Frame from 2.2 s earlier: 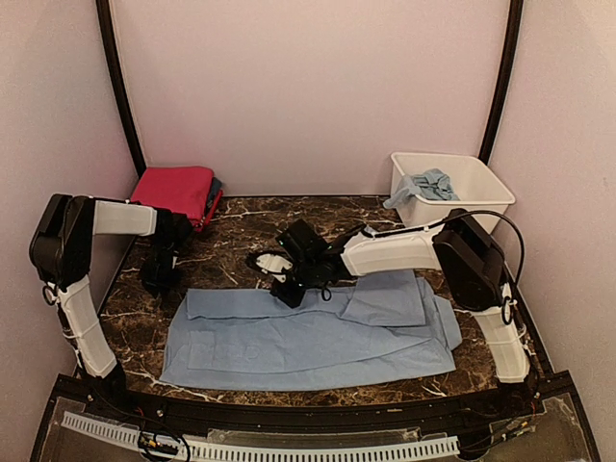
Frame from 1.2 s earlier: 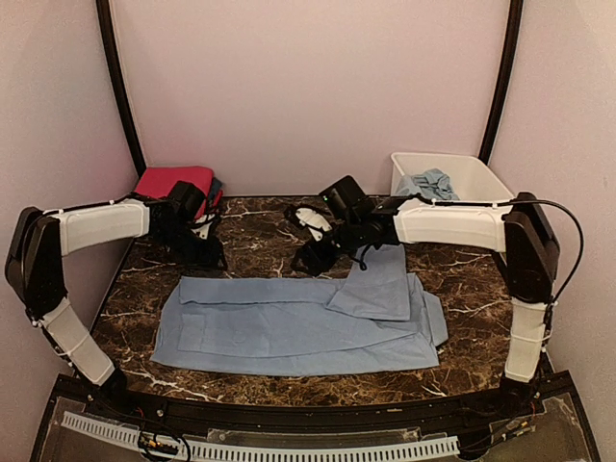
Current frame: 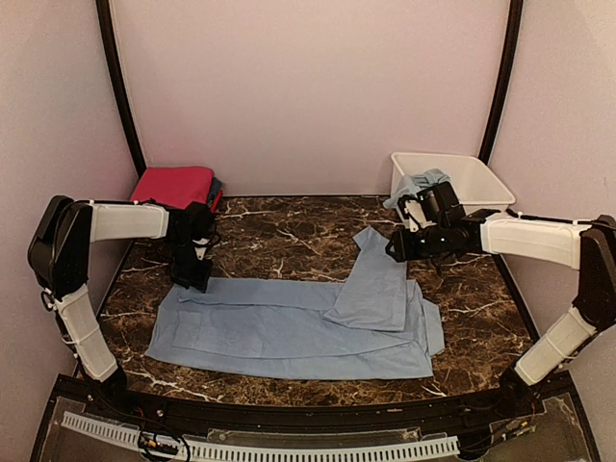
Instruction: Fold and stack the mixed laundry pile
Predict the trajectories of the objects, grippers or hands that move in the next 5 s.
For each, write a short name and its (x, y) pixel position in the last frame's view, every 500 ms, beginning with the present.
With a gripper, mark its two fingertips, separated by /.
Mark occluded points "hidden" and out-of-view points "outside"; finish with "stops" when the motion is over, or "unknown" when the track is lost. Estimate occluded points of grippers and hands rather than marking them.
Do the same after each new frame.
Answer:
robot's left gripper: (189, 287)/(205, 291) (186, 265)/(204, 268) (180, 251)/(199, 254) (180, 248)/(200, 251) (179, 234)/(201, 233) (192, 251)/(211, 259) (203, 251)/(221, 267) (247, 279)/(257, 302) (250, 265)/(262, 289) (247, 259)/(260, 283) (251, 274)/(256, 309)
robot's right gripper: (386, 250)/(403, 248) (394, 260)/(412, 260) (396, 259)/(398, 259) (363, 231)/(364, 231) (303, 320)/(303, 319) (302, 358)/(311, 329) (323, 382)/(329, 359) (335, 345)/(347, 333) (340, 350)/(355, 344) (332, 339)/(333, 338) (303, 331)/(303, 330)

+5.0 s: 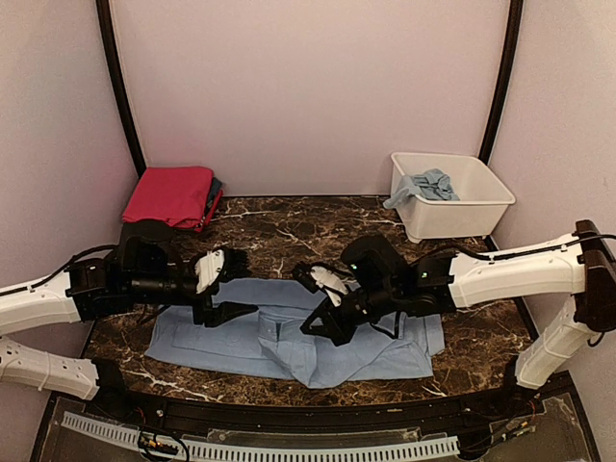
robot's left gripper: (251, 274)/(256, 309) (269, 308)/(268, 339) (274, 320)/(273, 339) (268, 335)/(268, 336) (241, 341)/(241, 343) (312, 390)/(311, 391) (314, 328)/(314, 329) (231, 274)/(232, 274) (204, 292)/(205, 292) (209, 292)/(210, 292) (261, 292)/(262, 293)
robot's right gripper: (303, 331)/(303, 330) (288, 335)/(289, 334) (288, 339)/(289, 338) (291, 344)/(300, 322) (330, 291)/(345, 280) (327, 317)/(335, 312) (324, 331)/(334, 323) (356, 269)/(374, 261) (358, 290)/(375, 284) (356, 297)/(371, 292) (356, 297)/(373, 292)

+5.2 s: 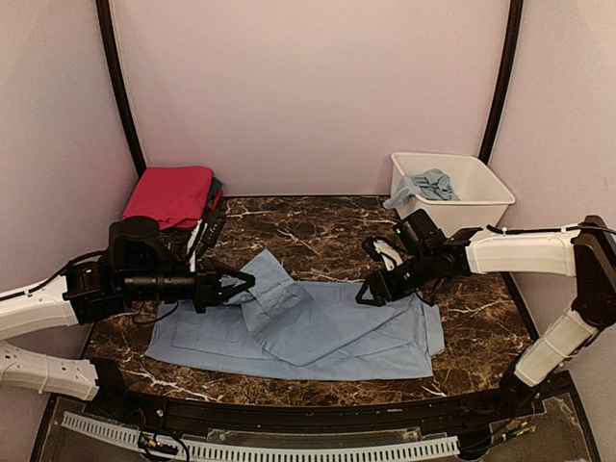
light blue button-up shirt: (296, 324) (294, 323) (294, 326) (296, 328) (296, 328) (278, 316) (262, 305) (260, 304) stops
robot's left gripper: (253, 281)/(254, 281) (238, 264)/(239, 264) (192, 280)/(192, 280) (159, 304)/(177, 297) (220, 295)/(238, 292) (223, 306)/(238, 302) (202, 299)/(219, 294) (167, 304)/(183, 295) (142, 316)/(155, 303) (151, 318)/(161, 308) (150, 308)/(151, 308)
robot's right gripper: (357, 300)/(374, 295) (359, 303)/(377, 297) (361, 302)/(377, 296) (361, 304)/(377, 299) (368, 321)/(383, 318) (352, 316)/(367, 315) (322, 253)/(336, 251) (299, 272)/(309, 269) (300, 282)/(310, 279) stops

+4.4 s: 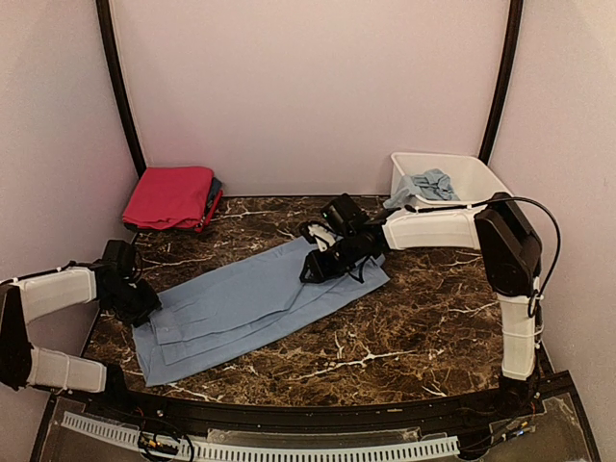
light blue button-up shirt: (256, 302) (256, 302) (256, 302) (256, 302) (258, 296) (260, 286) (272, 289) (310, 304) (310, 304) (310, 301) (321, 286)
robot's left gripper: (149, 318)/(160, 307) (152, 309)/(153, 309) (138, 308)/(145, 301) (167, 292)/(188, 281) (178, 289)/(199, 281) (201, 292)/(218, 293) (223, 317)/(229, 319) (294, 339)/(306, 342) (259, 316)/(276, 317) (274, 330)/(289, 329) (291, 315)/(308, 314)
robot's right gripper: (302, 280)/(312, 278) (303, 280)/(312, 278) (304, 280)/(314, 277) (326, 286)/(337, 284) (334, 262)/(344, 261) (333, 219)/(344, 218) (346, 222)/(358, 221) (357, 244)/(369, 242) (342, 283)/(352, 282) (333, 296)/(342, 295) (341, 274)/(352, 274)

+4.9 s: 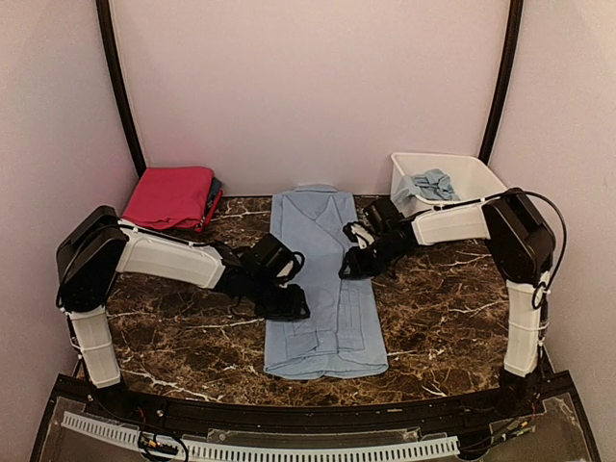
light blue button-up shirt: (321, 286) (321, 286) (321, 286) (321, 286) (320, 288) (320, 294) (320, 283) (320, 255) (320, 248) stops
robot's left gripper: (292, 315)/(309, 315) (260, 319)/(280, 318) (253, 364)/(268, 360) (271, 363)/(281, 358) (270, 368)/(273, 366) (264, 357)/(265, 357) (265, 325)/(265, 324) (271, 258)/(271, 258) (276, 249)/(276, 249) (262, 234)/(274, 226) (261, 243)/(278, 235)
robot's right gripper: (340, 275)/(350, 274) (370, 275)/(381, 274) (379, 343)/(392, 344) (371, 350)/(381, 352) (373, 358)/(374, 358) (376, 350)/(377, 350) (370, 322)/(370, 322) (362, 260)/(363, 260) (356, 247)/(357, 247) (352, 227)/(364, 231) (346, 221)/(360, 225)

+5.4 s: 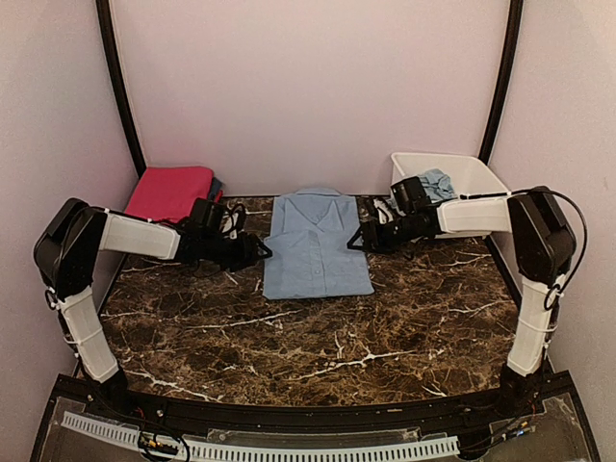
light blue button-up shirt: (317, 245) (317, 245) (317, 245) (317, 245) (319, 244) (320, 244) (320, 244) (320, 244) (320, 244) (318, 254) (317, 263)
robot's left gripper: (256, 261)/(271, 254) (258, 245)/(270, 239) (258, 245)/(271, 238) (267, 243)/(271, 240) (274, 235)/(274, 234) (263, 243)/(277, 236) (232, 184)/(258, 175) (290, 254)/(307, 241) (299, 282)/(313, 265) (285, 301)/(302, 286) (255, 300)/(273, 290)
robot's right gripper: (348, 246)/(362, 249) (353, 233)/(364, 235) (352, 237)/(360, 239) (356, 239)/(356, 239) (363, 227)/(364, 227) (356, 231)/(369, 233) (364, 162)/(388, 165) (339, 226)/(352, 240) (329, 265)/(340, 281) (341, 292)/(353, 305) (361, 299)/(371, 304)

